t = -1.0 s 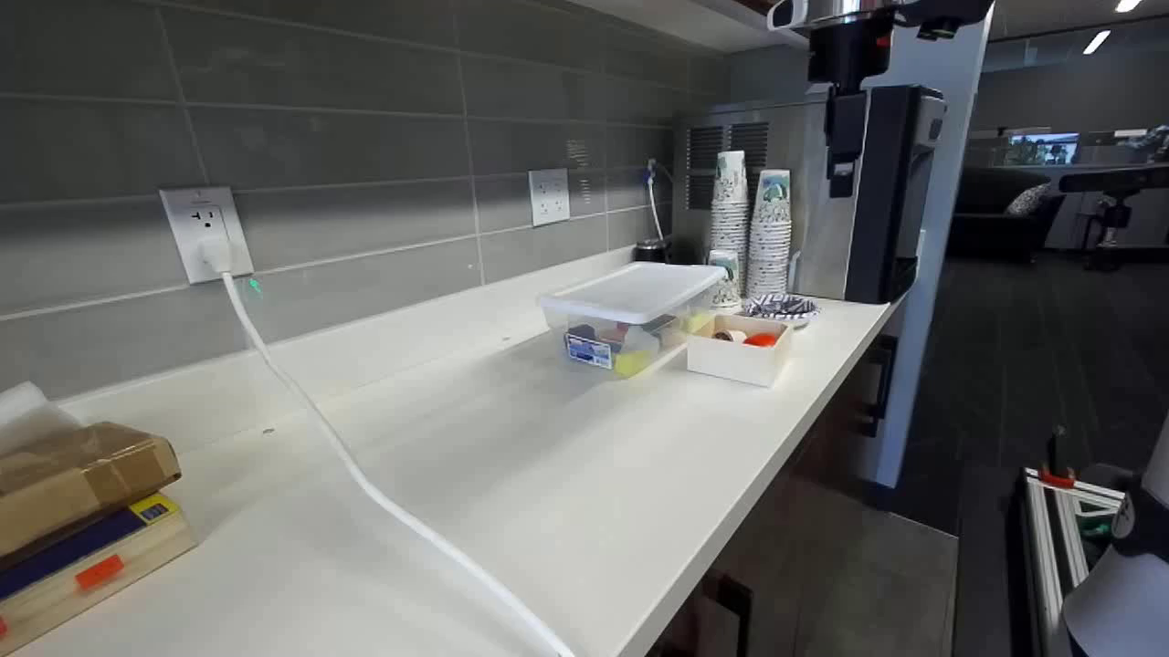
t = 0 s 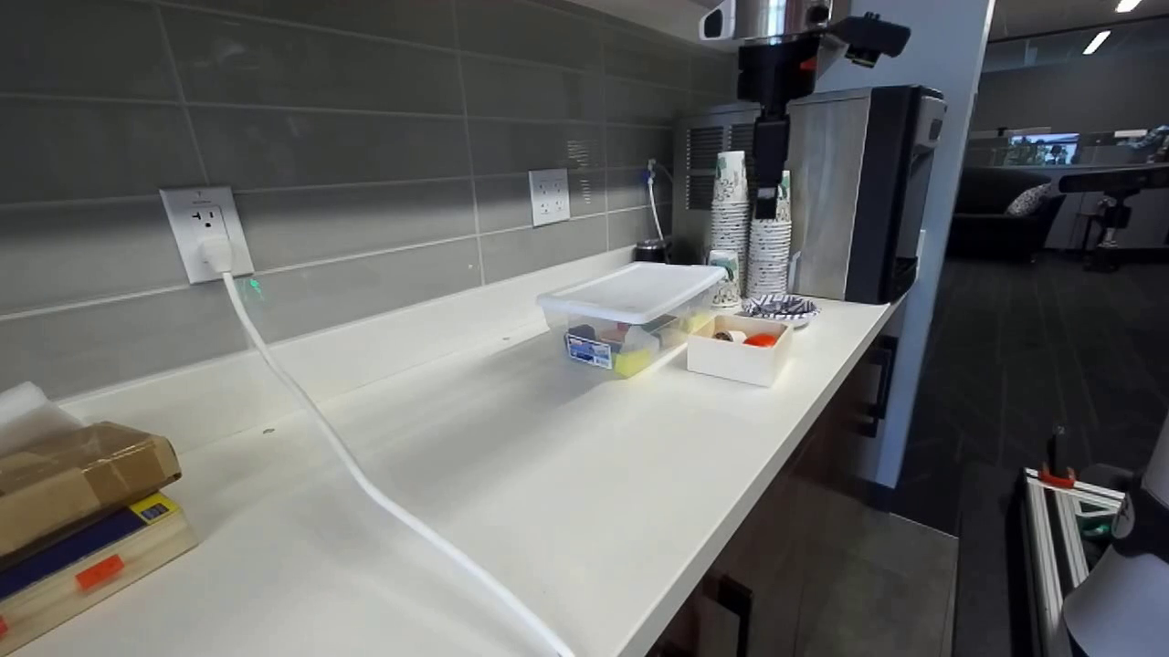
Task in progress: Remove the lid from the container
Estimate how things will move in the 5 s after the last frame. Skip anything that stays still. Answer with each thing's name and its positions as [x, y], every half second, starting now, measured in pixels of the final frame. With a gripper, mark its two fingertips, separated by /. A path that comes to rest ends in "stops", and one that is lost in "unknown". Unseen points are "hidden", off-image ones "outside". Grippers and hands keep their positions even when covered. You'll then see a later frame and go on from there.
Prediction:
white plastic container lid: [634, 288] [634, 288] [634, 288] [634, 288] [634, 288] [634, 288] [634, 288] [634, 290] [621, 290] [603, 289] [580, 296]
gripper: [767, 193]/[765, 218] [710, 232]/[693, 265] [689, 252]/[666, 293] [662, 268]/[637, 310] [637, 285]/[613, 328] [622, 292]/[598, 335] [616, 307]/[603, 332] [614, 309]/[608, 321] [609, 305]/[603, 318] [592, 304]/[586, 319] [575, 309]/[571, 326]

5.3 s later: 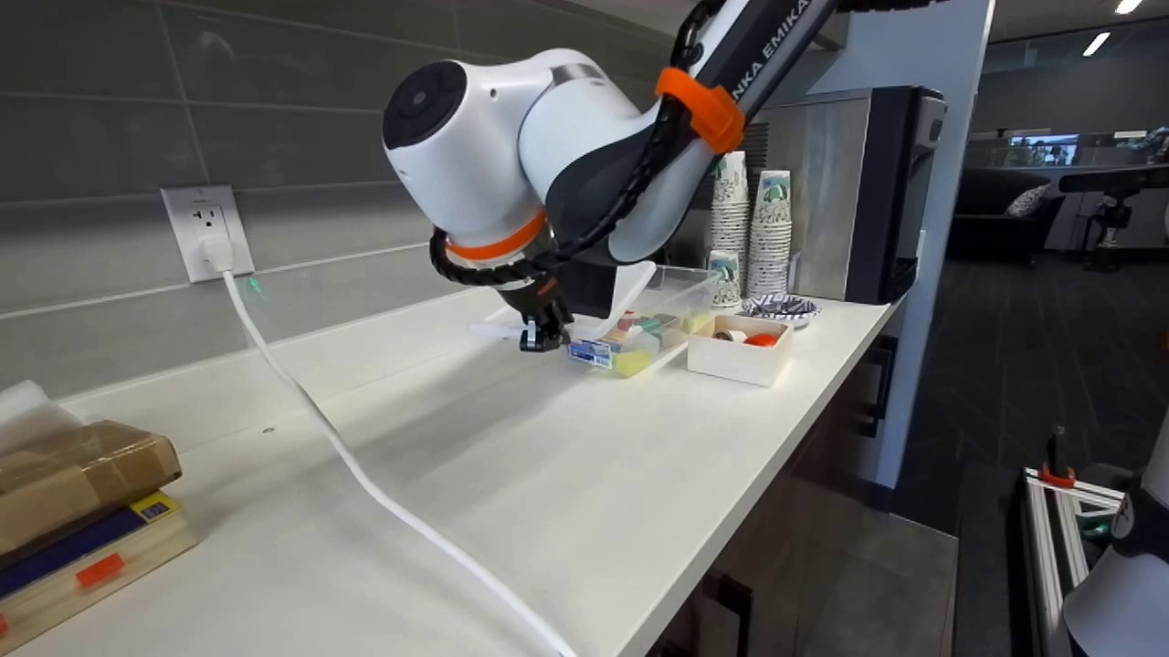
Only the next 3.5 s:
white plastic container lid: [568, 301] [541, 324] [514, 350] [491, 372] [479, 384] stops
gripper: [564, 321]/[561, 338] [548, 348]/[547, 366] [526, 370]/[525, 389] [506, 396]/[507, 416] [502, 384]/[504, 412] [499, 348]/[501, 413] [504, 340]/[504, 406] [515, 333]/[515, 397]

